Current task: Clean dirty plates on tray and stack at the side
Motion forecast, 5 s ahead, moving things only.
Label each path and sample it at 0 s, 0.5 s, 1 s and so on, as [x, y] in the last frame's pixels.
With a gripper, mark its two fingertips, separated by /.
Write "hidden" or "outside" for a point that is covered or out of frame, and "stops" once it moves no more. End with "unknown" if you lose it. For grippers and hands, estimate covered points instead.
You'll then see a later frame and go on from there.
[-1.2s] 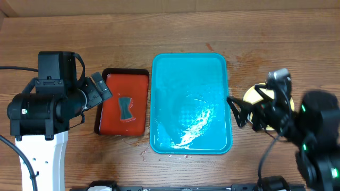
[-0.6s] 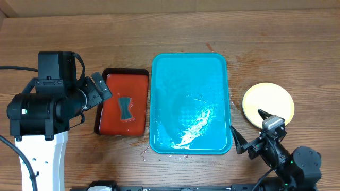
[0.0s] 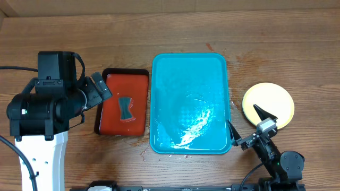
robot's left gripper: [73, 104]/[103, 87] [73, 104]/[103, 87] [73, 104]/[103, 87] [68, 99]/[98, 82] [87, 98]/[119, 99] [93, 109]/[124, 111] [100, 111]/[128, 113] stops

